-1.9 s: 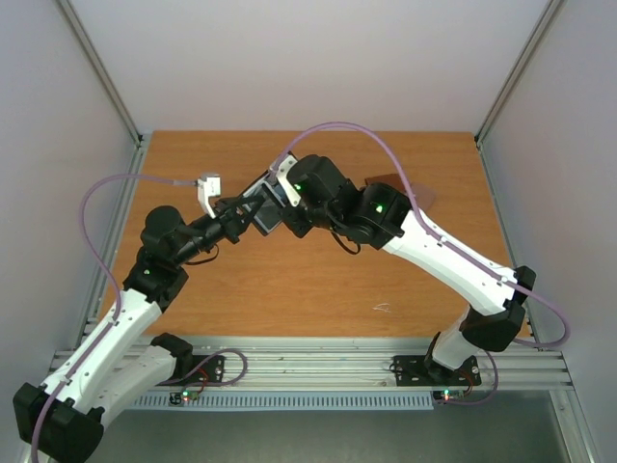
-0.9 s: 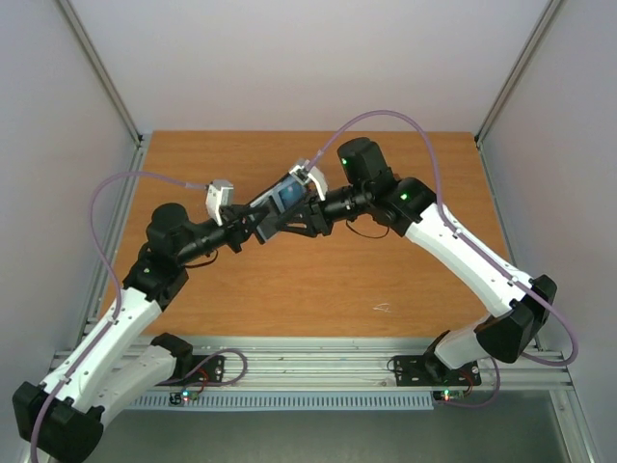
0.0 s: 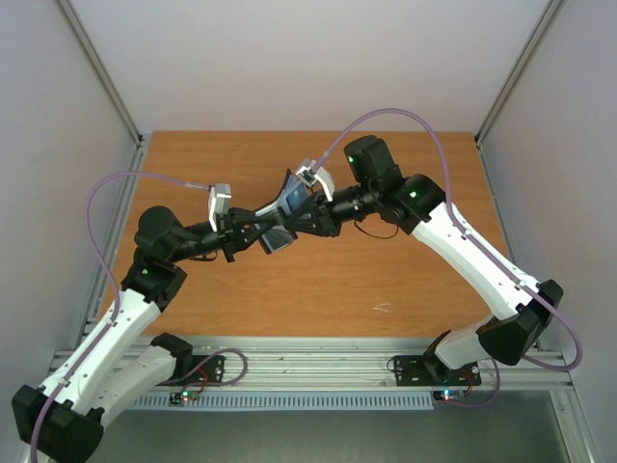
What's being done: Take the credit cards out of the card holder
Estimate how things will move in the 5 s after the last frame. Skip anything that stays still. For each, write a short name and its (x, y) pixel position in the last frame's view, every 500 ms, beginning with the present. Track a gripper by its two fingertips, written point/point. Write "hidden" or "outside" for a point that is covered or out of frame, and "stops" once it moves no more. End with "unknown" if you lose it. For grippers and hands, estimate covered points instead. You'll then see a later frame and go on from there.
black card holder with clear sleeves: (282, 211) (282, 213) (281, 216) (268, 213) (240, 215) (218, 224) (221, 224) (249, 225) (280, 236) (281, 246) (284, 252)
black credit card: (278, 231) (283, 225) (289, 219) (313, 209) hidden hidden hidden (308, 240) (308, 240) hidden hidden
blue credit card: (296, 197) hidden hidden hidden hidden hidden hidden hidden (296, 232) (296, 243) (295, 263)
robot's left gripper: (276, 218)/(276, 218) (275, 216)/(277, 220) (275, 216)/(276, 220) (272, 213)/(272, 213) (233, 217)/(233, 217) (215, 217)/(215, 217) (216, 218)/(216, 218) (254, 220)/(254, 220) (268, 244)/(268, 245) (267, 256)/(267, 257) (266, 259)/(266, 259)
robot's right gripper: (284, 227)/(284, 221) (292, 221)/(292, 221) (301, 213)/(301, 213) (319, 205)/(319, 205) (318, 229)/(318, 229) (305, 241)/(305, 241) (307, 256)/(301, 241) (315, 216)/(327, 176) (314, 247)/(314, 200) (299, 244)/(295, 204) (297, 246)/(289, 220)

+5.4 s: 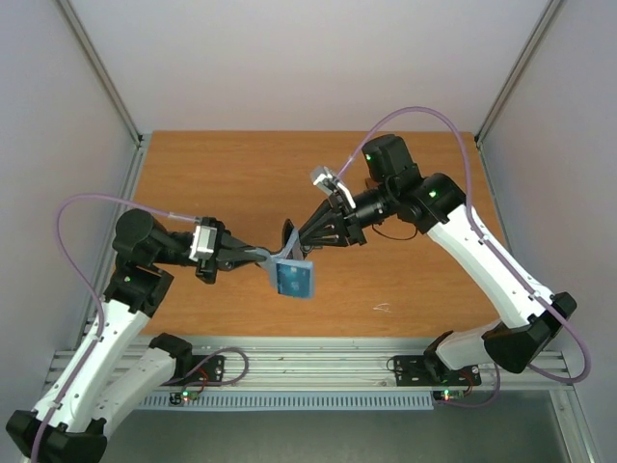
black card holder with clear sleeves: (286, 258) (287, 245) (284, 235) (283, 225) (284, 220) (296, 215) (299, 208) (275, 225) stops
blue credit card: (294, 280) (295, 256) (292, 240) (293, 230) (300, 225) (305, 228) hidden (286, 232) stops
robot's left gripper: (267, 252)/(267, 252) (270, 228)/(270, 228) (266, 225)/(266, 225) (266, 219)/(266, 219) (266, 218)/(266, 218) (233, 200)/(248, 206) (271, 211)/(274, 216) (271, 214)/(273, 217) (273, 220)/(275, 226) (274, 225)/(275, 234) (274, 224)/(276, 237)
robot's right gripper: (301, 243)/(298, 235) (320, 259)/(312, 227) (305, 246)/(305, 215) (303, 259)/(306, 223) (293, 228)/(296, 218) (313, 219)/(315, 216) (299, 213)/(302, 210) (283, 230)/(284, 226) (285, 233)/(286, 229) stops

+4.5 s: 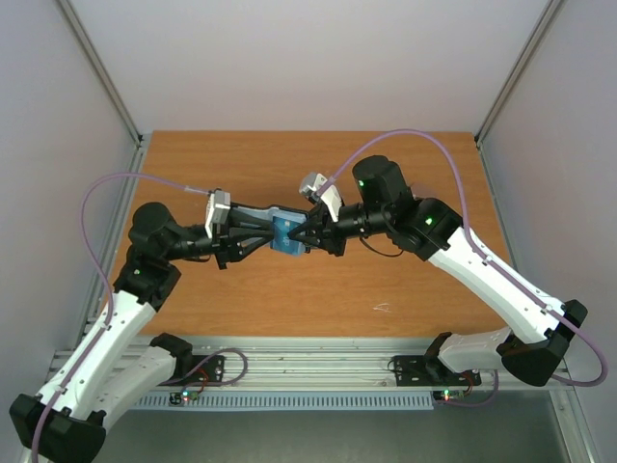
black card holder with clear sleeves: (275, 227) (276, 224) (278, 221) (279, 217) (278, 212) (277, 215) (275, 222) (276, 224) (277, 225) stops
blue credit card: (286, 235) (288, 232) (289, 228) (290, 224) (290, 219) (290, 222) (289, 229) stops
robot's left gripper: (274, 225)/(275, 234) (273, 223)/(275, 235) (275, 223)/(276, 232) (279, 214)/(281, 220) (279, 212)/(281, 217) (281, 216)/(282, 224) (278, 224)/(278, 224) (275, 223)/(275, 223) (273, 223)/(273, 223) (279, 225)/(279, 229) (279, 227)/(279, 227)
robot's right gripper: (287, 236)/(287, 231) (286, 234)/(287, 229) (286, 232)/(286, 228) (288, 218)/(289, 213) (288, 214)/(290, 210) (289, 223)/(289, 219) (289, 230)/(289, 224) (290, 227)/(289, 219) (296, 226)/(295, 221) (294, 226)/(294, 221) (298, 227)/(298, 217)

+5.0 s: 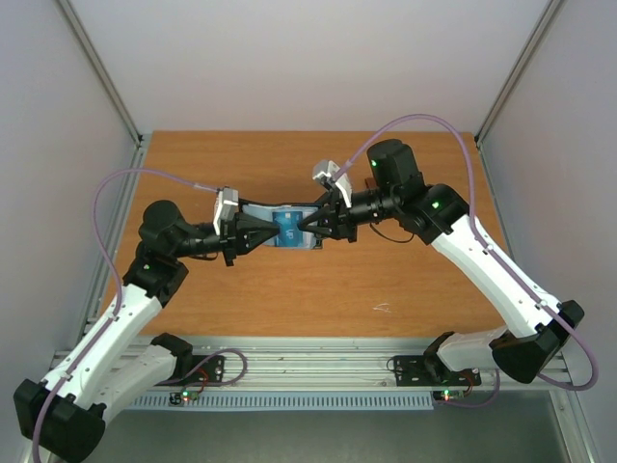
black card holder with clear sleeves: (281, 225) (281, 225) (303, 221) (334, 206) (364, 197) (382, 195) (389, 193) stops
blue credit card: (288, 229) (288, 230) (284, 226) (280, 249) (283, 283) (306, 268) (305, 275) (308, 275) (307, 275) stops
robot's left gripper: (279, 227)/(279, 227) (279, 227)/(279, 227) (275, 226)/(275, 226) (272, 252)/(272, 252) (284, 278)/(284, 278) (312, 264)/(312, 264) (306, 271)/(306, 271) (311, 270)/(311, 270) (310, 270)/(310, 270) (311, 263)/(310, 271) (310, 289)/(307, 294)
robot's right gripper: (298, 227)/(298, 217) (303, 225)/(303, 221) (324, 219)/(324, 216) (357, 197)/(359, 194) (372, 195)/(374, 192) (395, 190)/(397, 188) stops

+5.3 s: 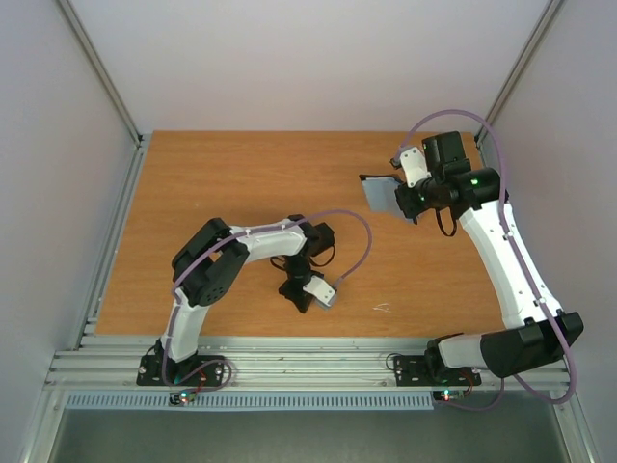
black card holder with clear sleeves: (389, 197) (389, 198) (390, 198) (376, 199) (351, 200) (320, 226) (305, 230) (298, 226) stops
white patterned credit card: hidden hidden hidden hidden (359, 208) (337, 232) (325, 232) (317, 225) (315, 226) stops
robot's left gripper: (305, 310)/(304, 311) (315, 297)/(315, 297) (319, 289)/(318, 289) (324, 282)/(322, 287) (293, 204)/(302, 246) (289, 213)/(300, 246) (294, 237)/(294, 237) (293, 233)/(293, 233) (289, 231)/(289, 232) stops
robot's right gripper: (398, 193)/(400, 190) (400, 195)/(402, 192) (400, 195)/(402, 192) (399, 196)/(401, 193) (370, 196)/(371, 193) (335, 227)/(336, 224) (324, 228)/(325, 221) (295, 234)/(301, 203) (321, 242)/(330, 195) (333, 237)/(343, 190) (334, 238)/(344, 194)

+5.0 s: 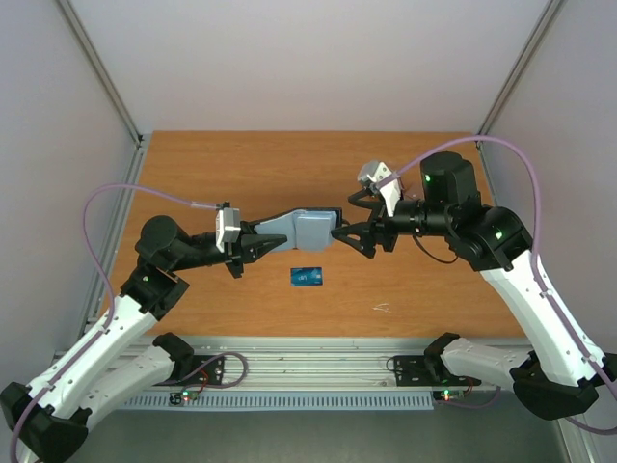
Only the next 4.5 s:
black card holder with clear sleeves: (297, 230) (295, 224) (292, 221) (308, 199) (294, 201) (287, 207) (286, 211) (284, 213) (282, 212) (291, 217)
white patterned credit card: (314, 230) (305, 228) (300, 226) (316, 202) (302, 205) (294, 211) (291, 214) (290, 216) (299, 218) (309, 223)
robot's left gripper: (287, 235)/(287, 235) (286, 235)/(287, 235) (284, 227)/(284, 227) (248, 194)/(265, 208) (281, 225)/(284, 236) (276, 215)/(280, 224) (283, 224)/(283, 224) (287, 222)/(289, 235) (285, 215)/(289, 233) (265, 202)/(275, 235)
robot's right gripper: (335, 238)/(344, 194) (321, 236)/(327, 199) (317, 224)/(317, 222) (333, 210)/(334, 207) (318, 208)/(319, 206) (310, 221)/(310, 218) (310, 225)/(310, 222) (306, 224)/(306, 220) (301, 220)/(301, 217) (318, 226)/(317, 223)

